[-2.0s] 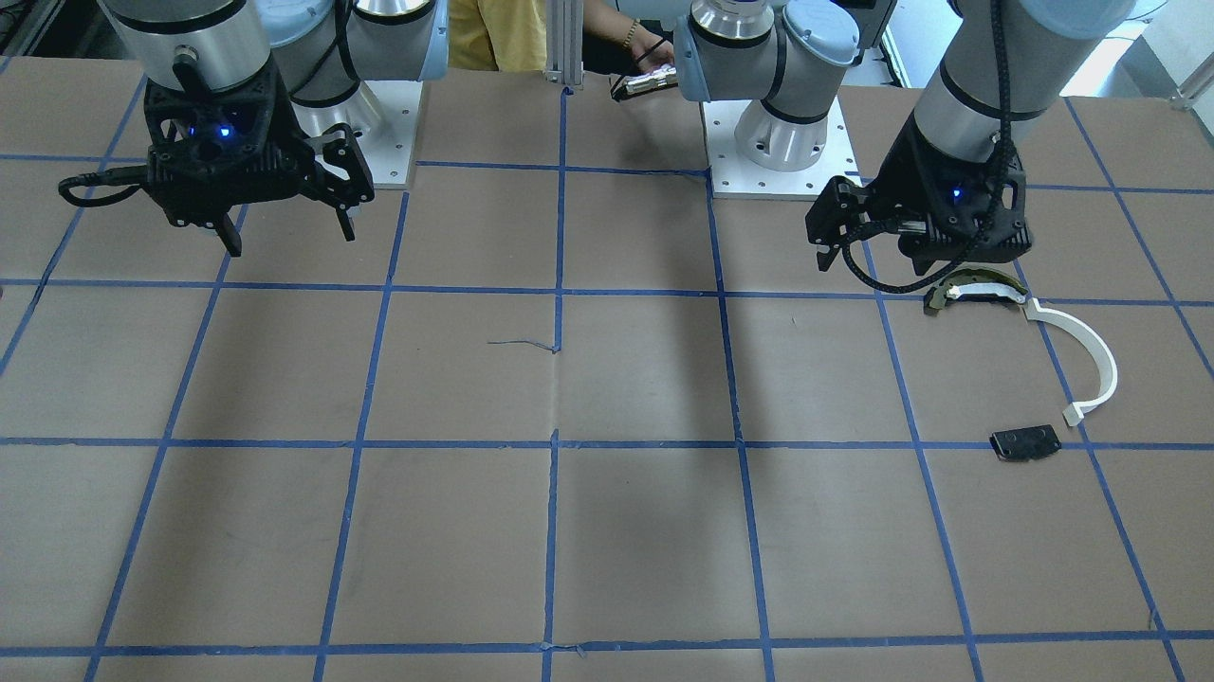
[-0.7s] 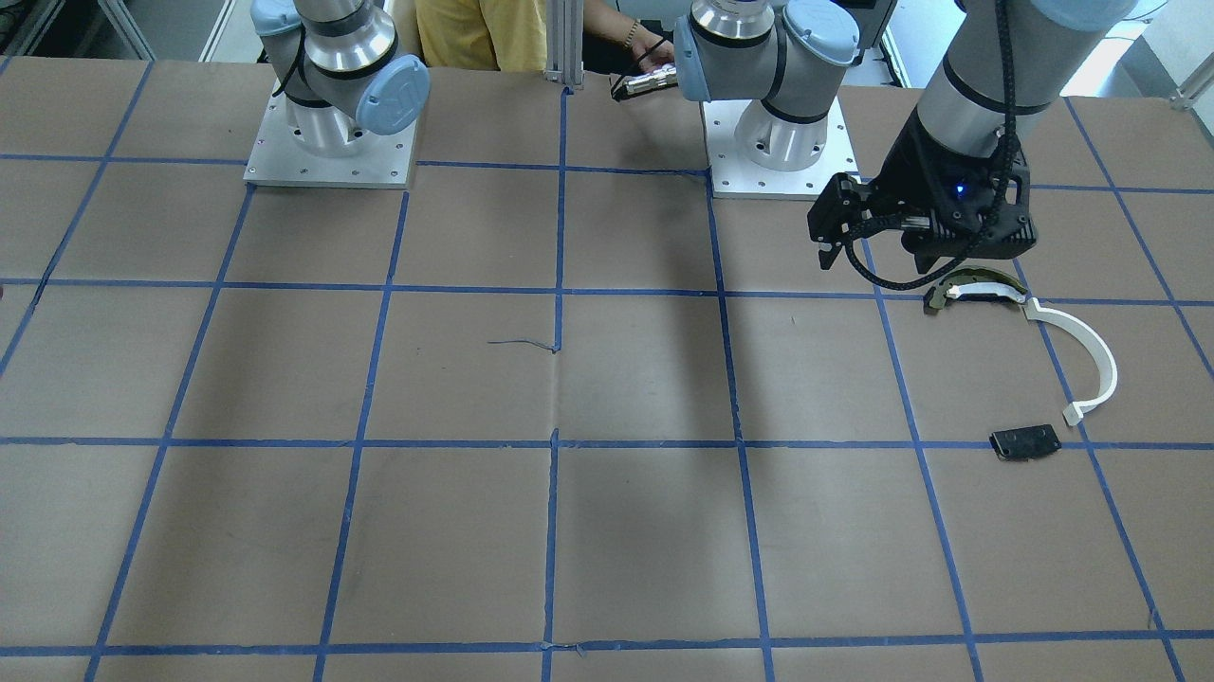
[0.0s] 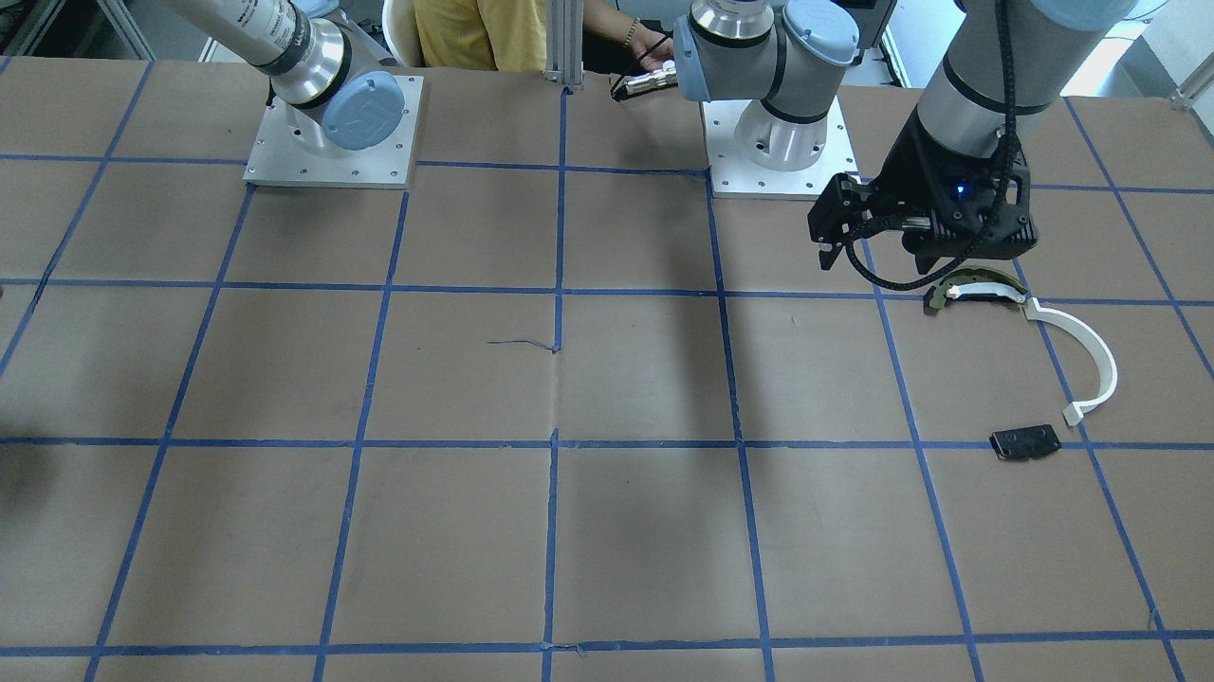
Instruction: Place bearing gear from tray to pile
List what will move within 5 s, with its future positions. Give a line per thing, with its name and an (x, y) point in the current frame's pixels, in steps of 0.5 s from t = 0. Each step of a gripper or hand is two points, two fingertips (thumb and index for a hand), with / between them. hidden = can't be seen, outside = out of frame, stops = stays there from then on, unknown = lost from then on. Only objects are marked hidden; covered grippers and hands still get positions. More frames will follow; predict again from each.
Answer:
robot's left gripper: (914, 269)/(827, 265) (914, 269)/(826, 265) (912, 270)/(825, 266) (910, 271)/(823, 267) (907, 273)/(820, 268) (904, 274)/(818, 269) (904, 275)/(817, 270) (904, 275)/(818, 270) (903, 276)/(817, 271) (902, 281)/(817, 276) (886, 309)/(805, 305)
robot's right gripper: outside outside outside outside outside outside outside (321, 402)/(301, 403) (560, 378)/(543, 378) (593, 378)/(571, 379) (449, 413)/(376, 424)

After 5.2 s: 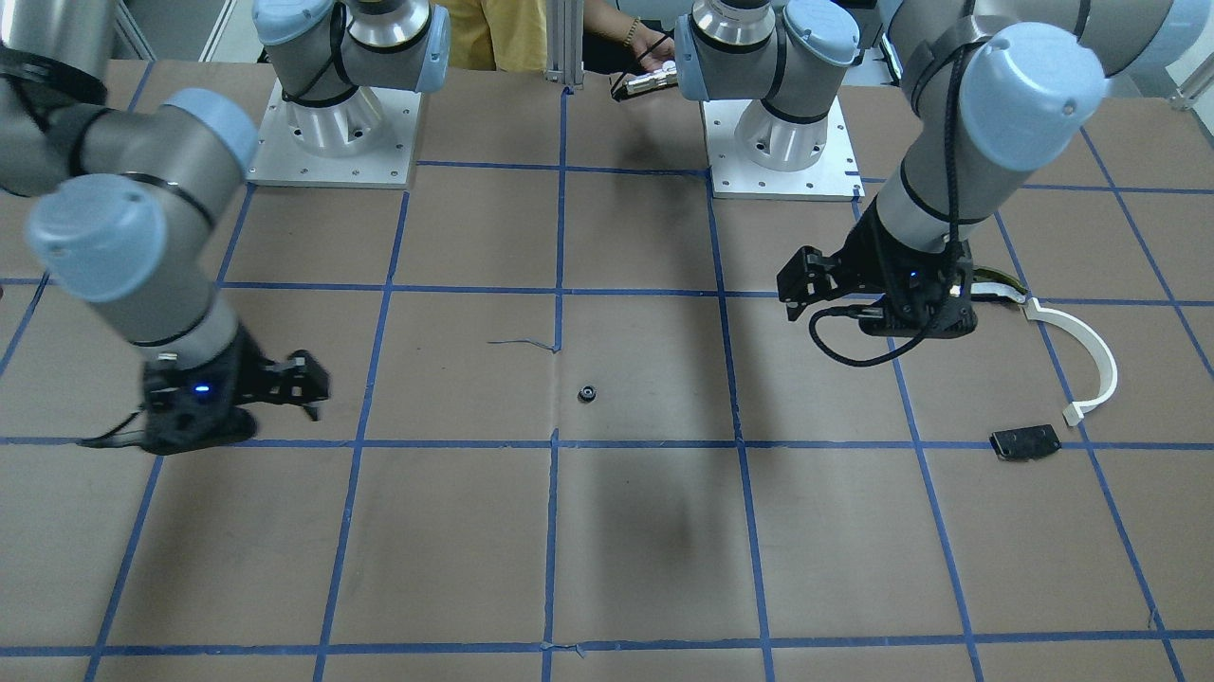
robot's left gripper: (868, 318)/(790, 315) (741, 355)/(668, 349) (655, 389)/(587, 382) (622, 397)/(557, 387) (617, 398)/(561, 390) (611, 395)/(570, 389) (600, 395)/(581, 392) (619, 409)/(602, 407) (811, 445)/(792, 444) (1045, 408)/(1026, 407) (1060, 380)/(1044, 380)
robot's right gripper: (329, 417)/(246, 432) (26, 372)/outside outside outside outside outside outside outside (138, 402)/(115, 406) (440, 373)/(421, 375) (553, 353)/(537, 356)

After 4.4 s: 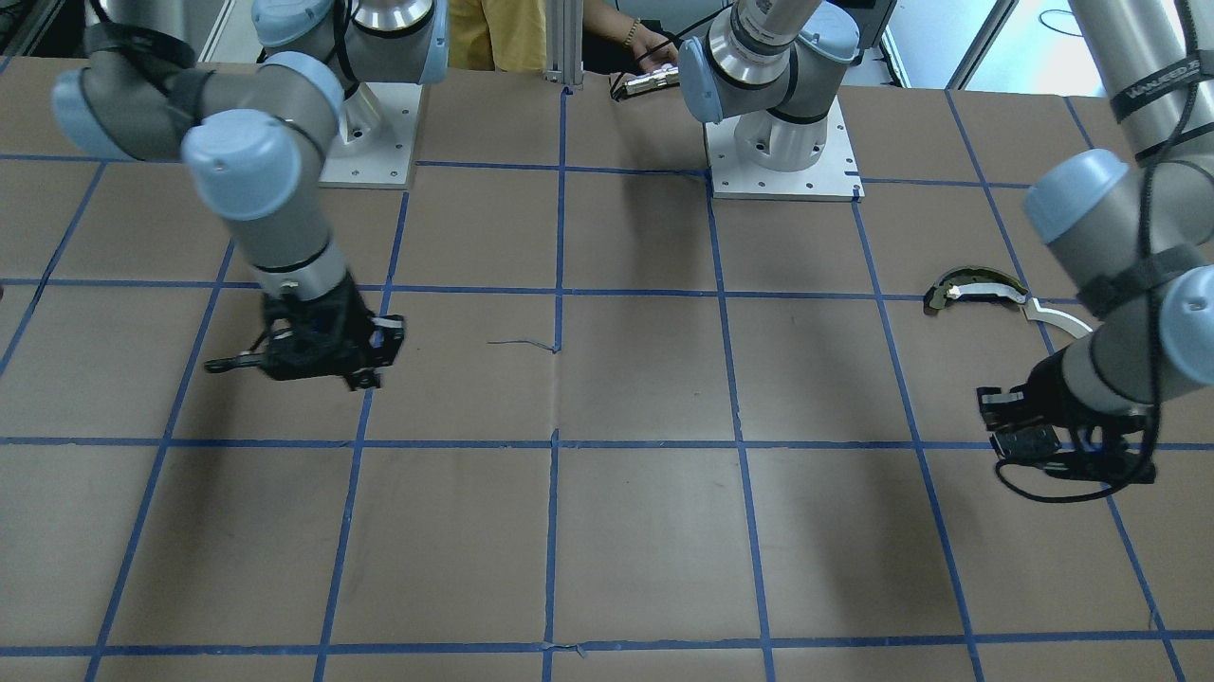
robot's left gripper: (1005, 424)/(986, 423) (1071, 385)/(1054, 384) (1044, 375)/(1029, 375) (1039, 373)/(1019, 372) (1068, 386)/(1009, 382) (955, 439)/(885, 434) (749, 431)/(679, 421) (641, 391)/(575, 382) (615, 387)/(551, 378) (600, 383)/(543, 376) (589, 384)/(564, 381)
robot's right gripper: (366, 386)/(346, 389) (545, 351)/(528, 353) (564, 366)/(547, 368) (574, 377)/(547, 380) (504, 406)/(426, 419) (396, 346)/(292, 360) (357, 297)/(248, 318) (328, 265)/(218, 275) (304, 253)/(194, 258) stops

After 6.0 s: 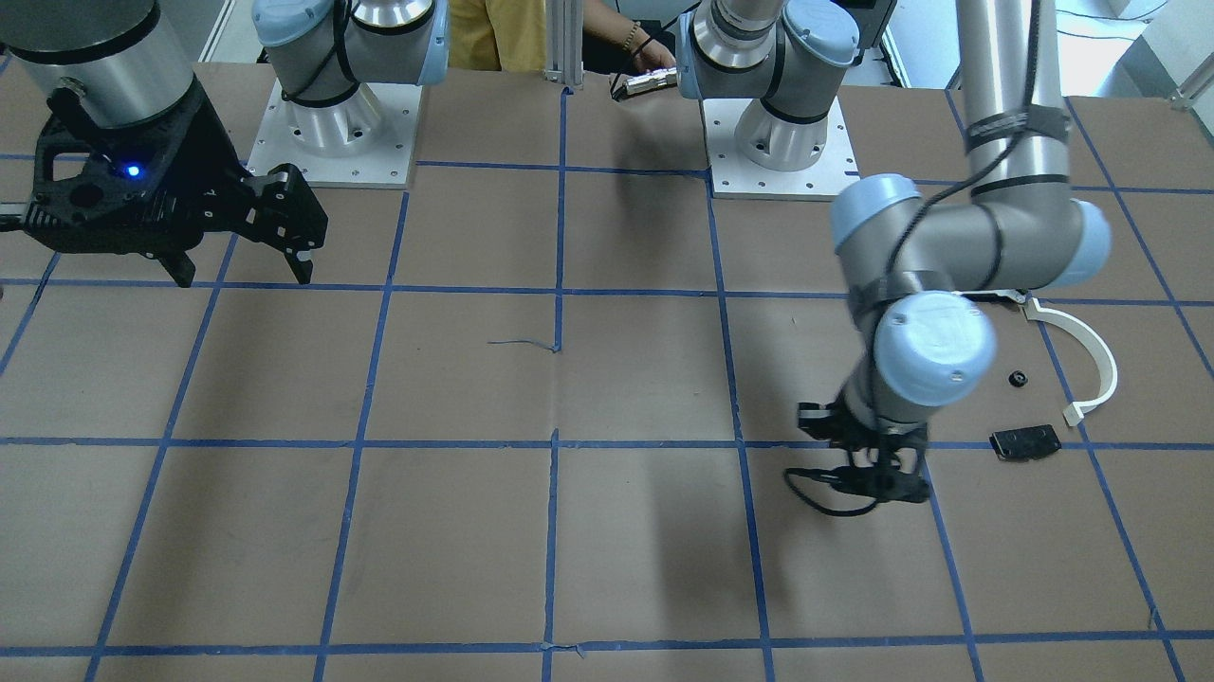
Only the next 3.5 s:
human hand: (668, 51)/(656, 66) (671, 53)/(658, 66) (673, 55)/(660, 66) (673, 55)/(660, 66) (670, 54)/(656, 66) (660, 49)/(647, 65) (637, 27)/(622, 45) outside
robot's left gripper: (845, 442)/(825, 440) (1024, 413)/(1006, 411) (1025, 383)/(1009, 381) (1018, 378)/(1002, 376) (1014, 375)/(996, 373) (1048, 376)/(990, 370) (1064, 381)/(991, 382) (977, 342)/(892, 345)

